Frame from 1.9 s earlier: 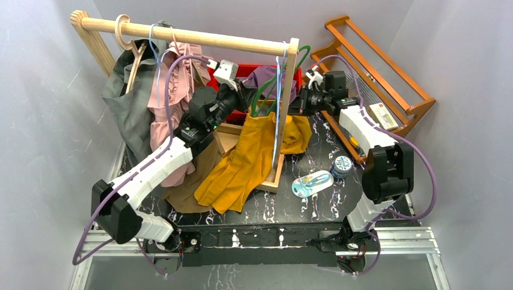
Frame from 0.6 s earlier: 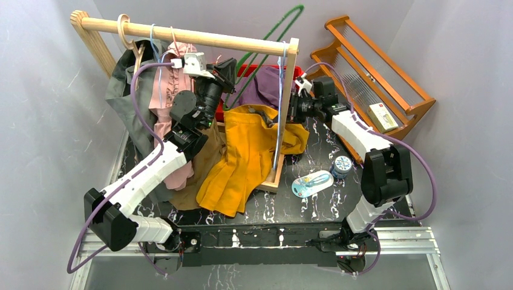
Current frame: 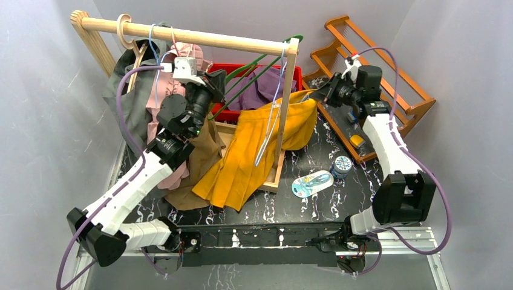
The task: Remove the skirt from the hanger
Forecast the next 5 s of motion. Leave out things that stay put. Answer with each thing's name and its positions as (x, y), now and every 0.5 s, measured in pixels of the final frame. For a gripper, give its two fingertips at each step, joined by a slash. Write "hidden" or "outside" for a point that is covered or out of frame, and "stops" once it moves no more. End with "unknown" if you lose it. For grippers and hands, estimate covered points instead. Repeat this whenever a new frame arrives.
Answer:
mustard yellow skirt: (252, 150) (297, 106) (318, 92) (296, 133) (295, 136) (294, 137) (294, 137) (294, 137) (292, 136) (292, 137) (299, 126)
green hanger: (253, 79) (249, 90) (248, 94) (248, 95) (248, 96) stops
light blue wire hanger: (273, 108) (274, 104) (272, 106) (275, 110) (276, 98) stops
robot's left gripper: (223, 70)/(224, 70) (215, 84)/(216, 84) (214, 88)/(215, 88) (214, 89)/(214, 89) (214, 90)/(215, 90) stops
robot's right gripper: (310, 95)/(310, 95) (319, 41)/(319, 41) (324, 16)/(324, 16) (287, 85)/(287, 85) (287, 132)/(288, 132) (296, 132)/(314, 127) (298, 150)/(309, 131) (291, 159)/(298, 140) (290, 152)/(292, 148) (298, 142)/(298, 141) (316, 108)/(317, 108)

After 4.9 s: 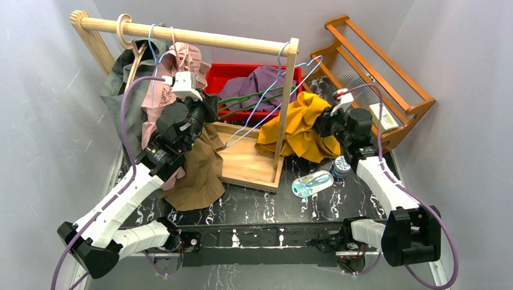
mustard yellow skirt: (298, 130) (307, 97) (287, 83) (265, 82) (259, 89) (258, 92) stops
green hanger: (248, 101) (246, 91) (238, 85) (232, 83) (233, 83) (237, 84) (241, 84) stops
light blue wire hanger: (275, 98) (275, 100) (276, 105) (279, 108) (281, 108) (279, 108) (276, 105) (275, 102) (275, 103) (275, 105) (276, 108)
robot's left gripper: (215, 94)/(216, 94) (208, 89)/(208, 89) (204, 80)/(205, 79) (204, 80)/(205, 79) (205, 80)/(205, 79) (208, 81)/(209, 80) stops
robot's right gripper: (309, 119)/(310, 119) (313, 72)/(314, 72) (286, 52)/(287, 52) (256, 68)/(257, 69) (249, 95)/(250, 95) (257, 105)/(269, 109) (286, 105)/(299, 110) (272, 103)/(279, 106) (265, 98)/(268, 99) (275, 82)/(286, 85) (262, 111)/(271, 115)

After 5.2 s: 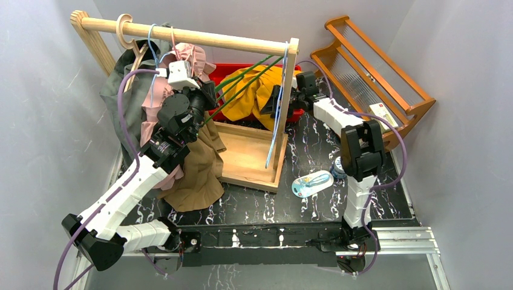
green hanger: (242, 84) (242, 84) (242, 84) (242, 84) (241, 84) (241, 84) (241, 84) (246, 80) (257, 76) (260, 77) (258, 84)
light blue wire hanger: (278, 108) (278, 108) (277, 108) (277, 108) (277, 108) (277, 108) (277, 108) (277, 108) (275, 108) (267, 103) (270, 104)
robot's left gripper: (211, 81)/(211, 81) (211, 81)/(211, 81) (210, 81)/(211, 80) (209, 80)/(209, 80) (210, 80)/(210, 80) (212, 79)/(213, 79) (212, 79)/(213, 79) (214, 76)/(215, 76) (224, 67)/(225, 66) (229, 66)/(229, 65) (229, 72)/(230, 71)
robot's right gripper: (261, 112)/(271, 116) (259, 110)/(268, 114) (258, 102)/(267, 105) (261, 109)/(271, 111) (263, 113)/(276, 115) (257, 105)/(266, 106) (244, 116)/(249, 116) (245, 110)/(254, 113) (268, 98)/(275, 102) (256, 97)/(257, 96) (252, 93)/(252, 92)

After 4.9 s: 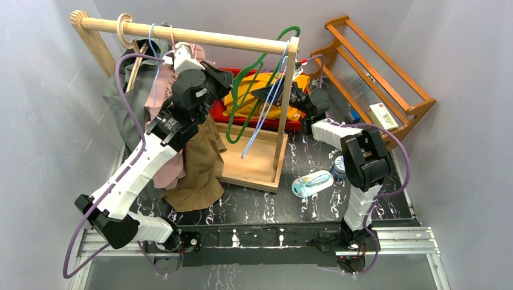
green hanger: (258, 83) (255, 91) (256, 91) (259, 91) (262, 90) (264, 88) (265, 91) (249, 103) (230, 118) (217, 115) (228, 100)
light blue wire hanger: (268, 103) (280, 108) stops
robot's left gripper: (229, 73)/(230, 72) (227, 82)/(237, 76) (215, 93)/(239, 88) (227, 114)/(247, 112) (232, 122)/(248, 118) (244, 116)/(252, 114) (249, 107)/(250, 106) (230, 114)/(231, 114) (209, 126)/(210, 127) (190, 128)/(191, 129) (215, 101)/(216, 102)
robot's right gripper: (252, 91)/(252, 91) (253, 95)/(253, 96) (256, 93)/(256, 93) (260, 89)/(260, 89) (265, 87)/(265, 87) (267, 84)/(267, 84) (267, 87)/(267, 88) (277, 94)/(275, 101) (290, 91)/(294, 99) (292, 97)/(300, 104) (294, 95)/(304, 100)

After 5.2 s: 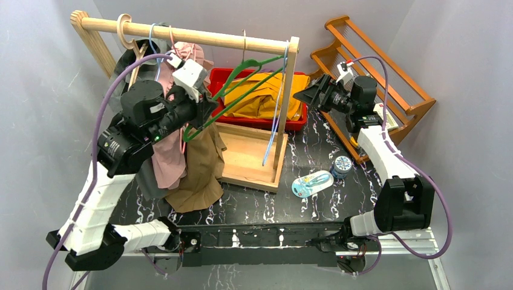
green hanger: (236, 93) (241, 94) (257, 99) (264, 99) (266, 96) (263, 97) (258, 99) (265, 96) (259, 99) stops
light blue wire hanger: (277, 108) (275, 100) (275, 96) (277, 96) (276, 96) (275, 98) (274, 99) (275, 99) (276, 102) stops
robot's left gripper: (216, 101)/(217, 102) (225, 104)/(226, 104) (237, 110)/(238, 111) (248, 116)/(249, 116) (246, 114)/(256, 123) (221, 110)/(242, 124) (173, 97)/(204, 102) (190, 81)/(212, 82) (176, 77)/(207, 78) (177, 76)/(202, 77) (185, 76)/(192, 76)
robot's right gripper: (295, 95)/(304, 100) (295, 94)/(305, 99) (295, 94)/(305, 99) (295, 94)/(305, 99) (296, 94)/(306, 98) (297, 95)/(308, 98) (298, 98)/(309, 101) (300, 99)/(312, 101) (301, 99)/(312, 101) (301, 100)/(312, 102) (305, 99)/(318, 103)

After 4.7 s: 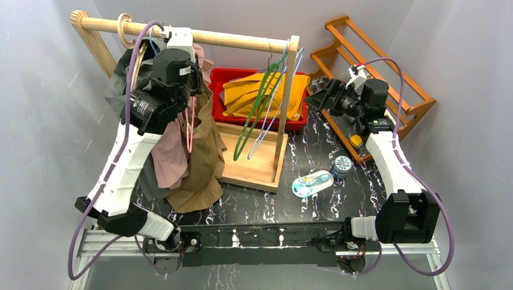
pink hanger: (189, 91) (187, 93) (184, 94) (192, 105) (207, 118) (224, 128) (233, 127) stops
brown skirt: (196, 156) (198, 155) (200, 154) (204, 158) (209, 164) (214, 170) stops
robot's left gripper: (185, 76)/(193, 76) (184, 77)/(185, 77) (188, 74)/(188, 74) (187, 86)/(188, 86) (216, 109)/(217, 109) (234, 114)/(234, 113) (241, 117)/(241, 116) (243, 117)/(243, 117) stops
robot's right gripper: (305, 99)/(318, 103) (305, 99)/(318, 104) (305, 99)/(318, 104) (304, 100)/(317, 105) (301, 103)/(312, 107) (287, 106)/(291, 108) (270, 103)/(272, 104) (262, 104)/(263, 105) (258, 108)/(258, 108) stops

